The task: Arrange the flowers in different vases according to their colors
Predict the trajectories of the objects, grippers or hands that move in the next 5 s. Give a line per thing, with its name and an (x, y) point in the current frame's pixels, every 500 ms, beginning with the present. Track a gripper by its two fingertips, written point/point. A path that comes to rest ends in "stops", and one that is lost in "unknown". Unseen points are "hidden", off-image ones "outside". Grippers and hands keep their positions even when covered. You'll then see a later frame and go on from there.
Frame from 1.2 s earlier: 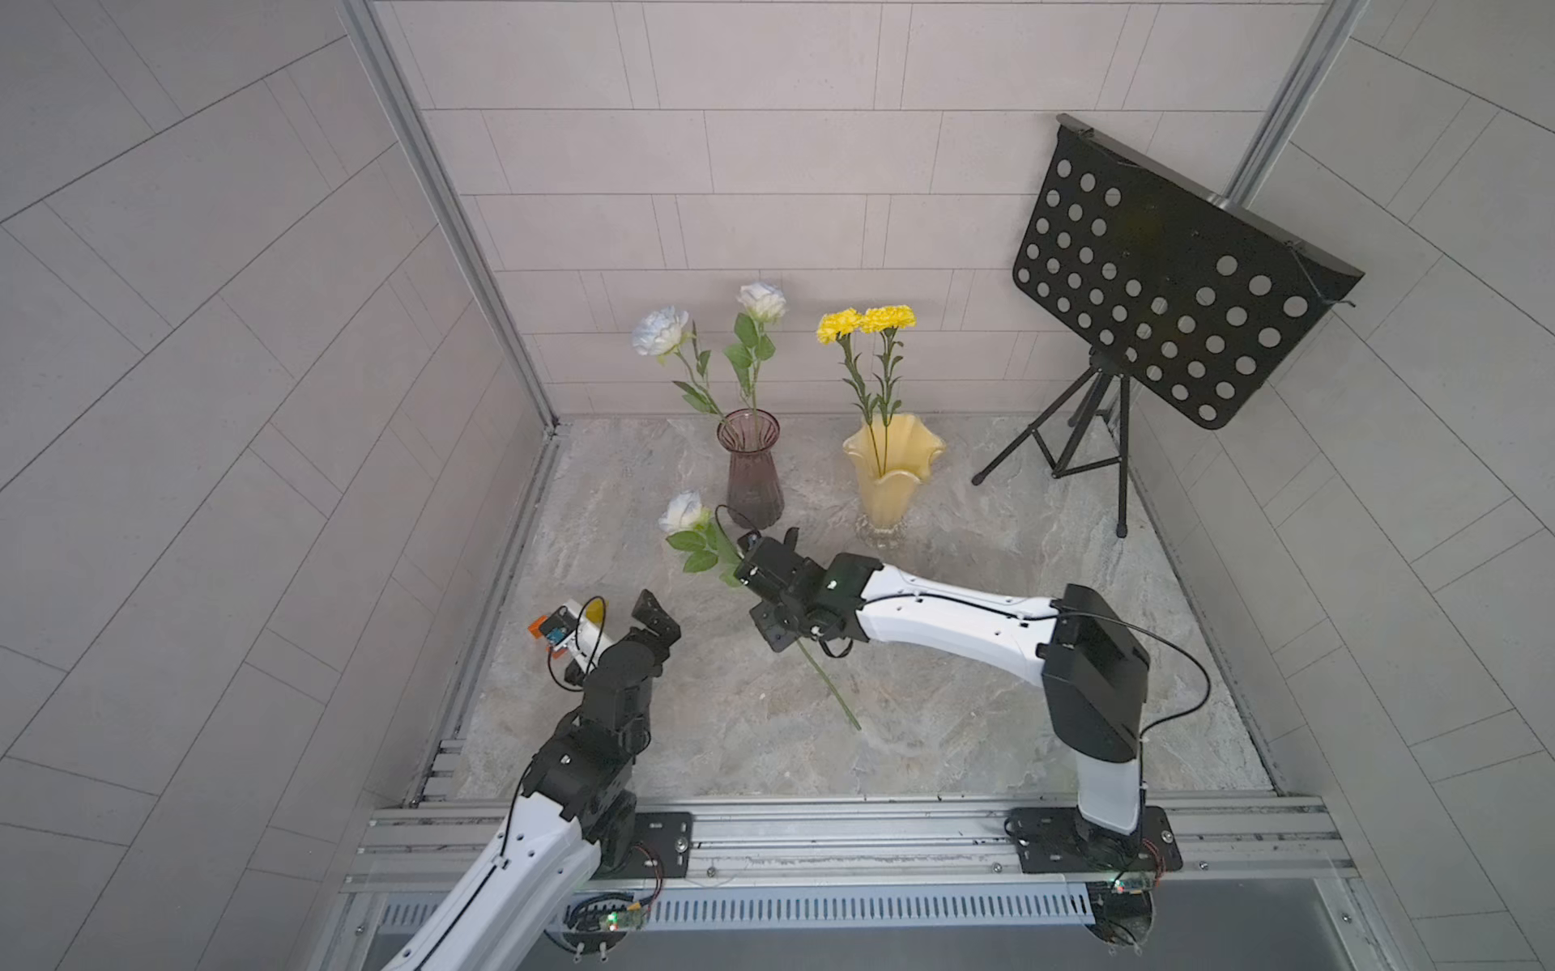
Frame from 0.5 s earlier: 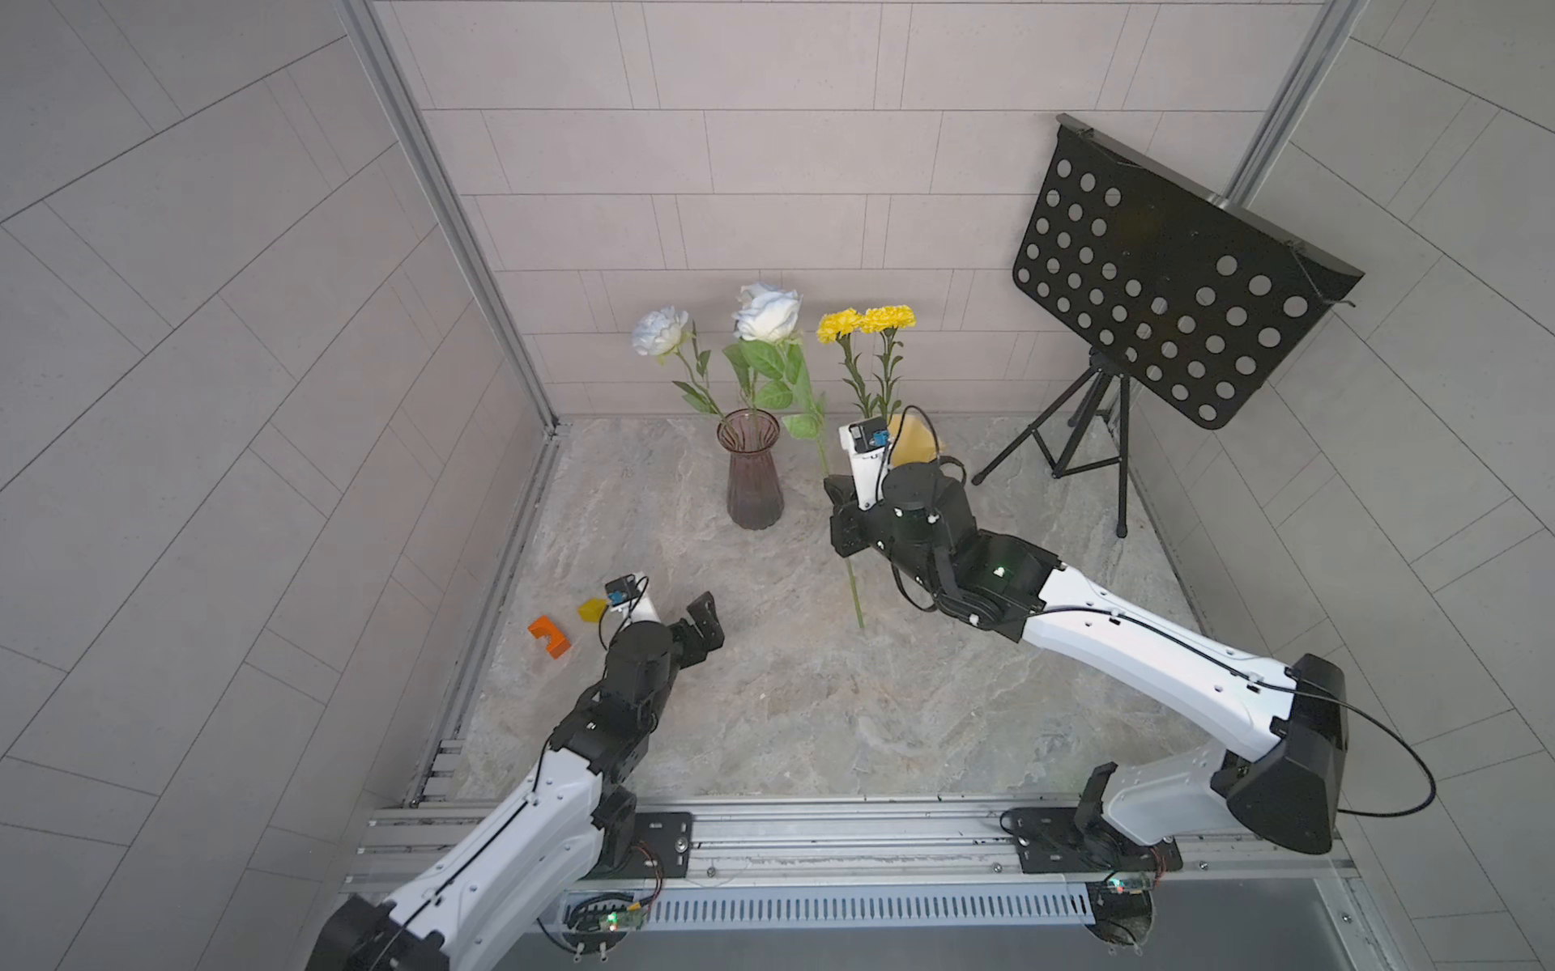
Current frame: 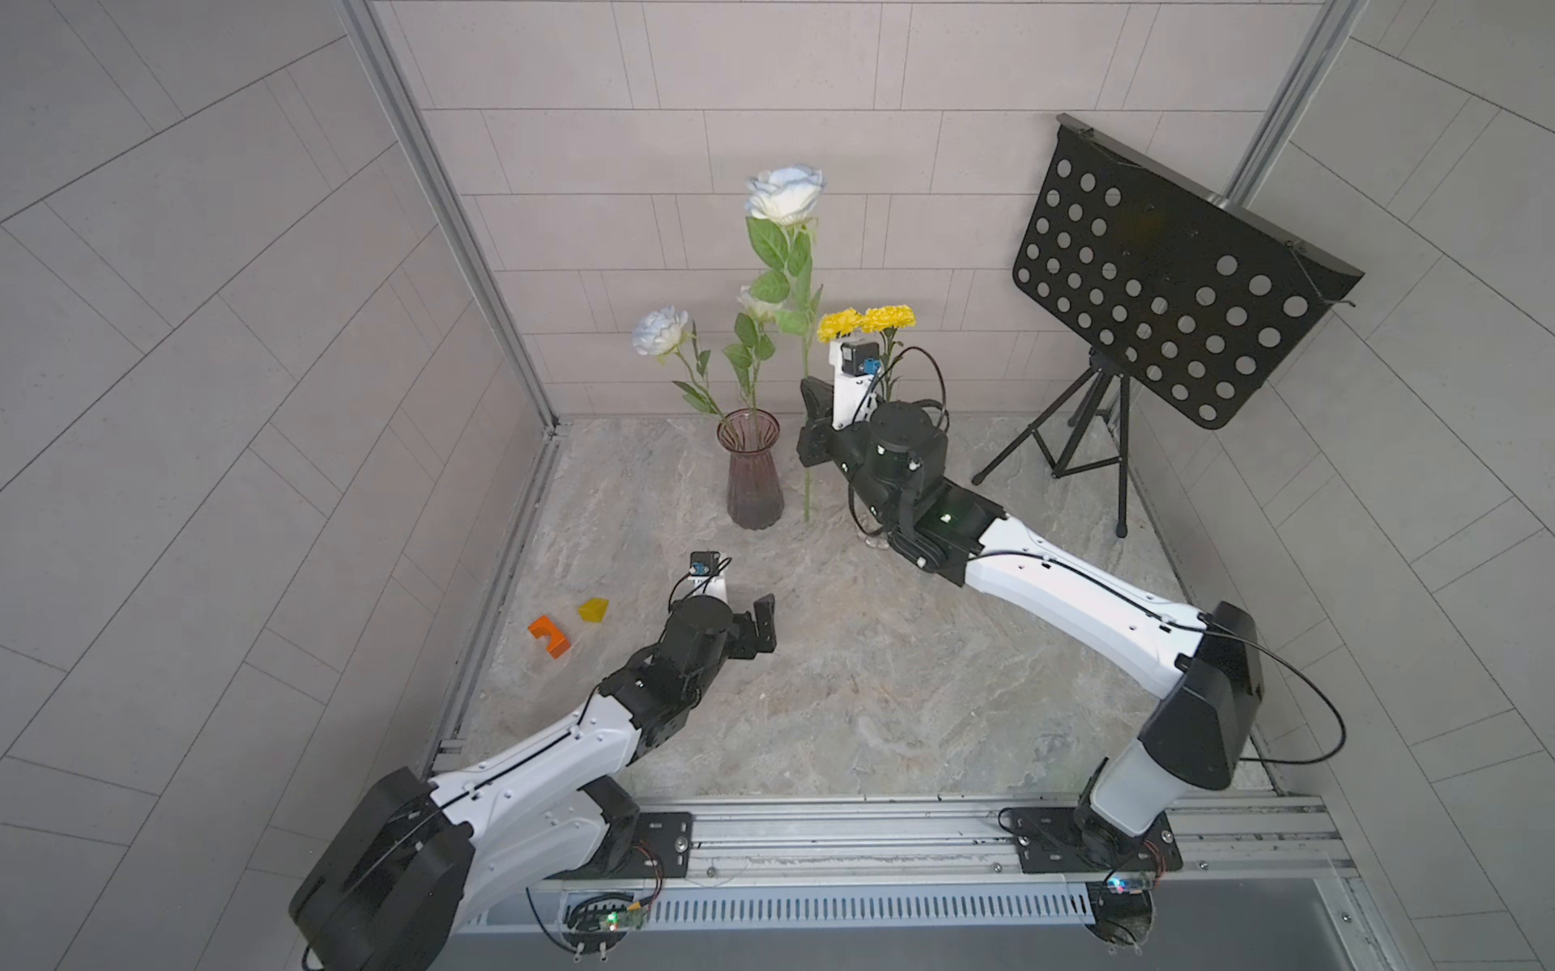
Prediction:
white rose with long stem: (794, 328) (743, 262) (724, 323) (715, 380) stops
left gripper: (705, 600)/(770, 595) (668, 602)/(756, 595) (656, 590)/(748, 580) (654, 590)/(748, 580) (644, 592)/(741, 578) (629, 612)/(722, 583) (629, 610)/(720, 581) (629, 612)/(721, 582) (632, 592)/(721, 569) (622, 553)/(709, 540) (591, 550)/(676, 539)
right gripper: (804, 381)/(814, 379) (751, 320)/(761, 316) (734, 354)/(743, 350) (725, 386)/(737, 381) (761, 392)/(817, 380) (894, 580)/(969, 553) (979, 564)/(1063, 553) (1012, 550)/(1099, 551) (1012, 553)/(1097, 559) (1016, 539)/(1101, 551) (1016, 539)/(1101, 551)

